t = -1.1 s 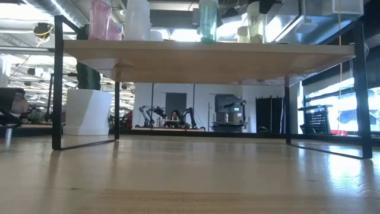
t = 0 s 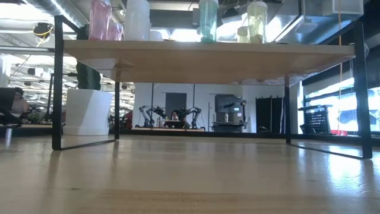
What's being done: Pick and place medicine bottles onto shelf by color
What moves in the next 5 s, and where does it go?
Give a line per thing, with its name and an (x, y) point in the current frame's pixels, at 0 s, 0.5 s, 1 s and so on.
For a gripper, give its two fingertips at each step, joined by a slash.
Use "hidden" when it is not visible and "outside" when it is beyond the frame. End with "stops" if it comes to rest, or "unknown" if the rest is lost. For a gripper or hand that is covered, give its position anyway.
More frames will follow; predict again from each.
left gripper: outside outside outside outside (77, 11)/(72, 12) (73, 7)/(75, 17) (71, 9)/(72, 16) (78, 11)/(74, 15) (87, 9)/(83, 15) outside outside

